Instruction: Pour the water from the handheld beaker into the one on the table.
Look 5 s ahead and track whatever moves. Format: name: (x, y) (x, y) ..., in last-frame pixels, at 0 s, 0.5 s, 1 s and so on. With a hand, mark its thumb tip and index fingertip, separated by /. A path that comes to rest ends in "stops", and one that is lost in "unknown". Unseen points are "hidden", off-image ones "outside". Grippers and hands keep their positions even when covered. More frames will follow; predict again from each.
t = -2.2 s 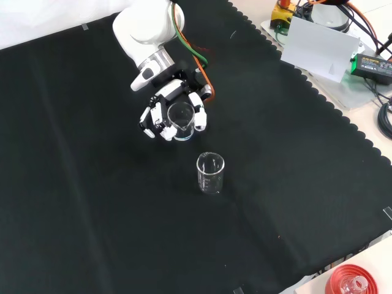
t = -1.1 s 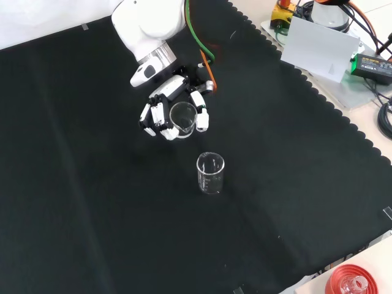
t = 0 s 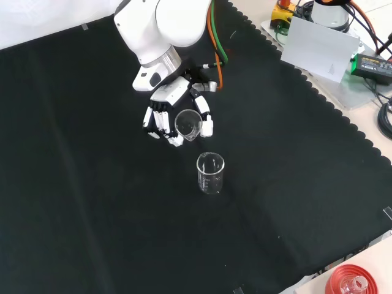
clear glass beaker: (187, 123) (189, 124) (194, 127) (197, 129) (199, 130) (200, 131) (202, 133) stops
five-fingered robot hand: (206, 135)/(179, 143) (207, 137)/(181, 145) (213, 140)/(187, 149) (216, 142)/(190, 151) (217, 143)/(191, 152) (218, 144)/(192, 153) (220, 146)/(194, 155) stops

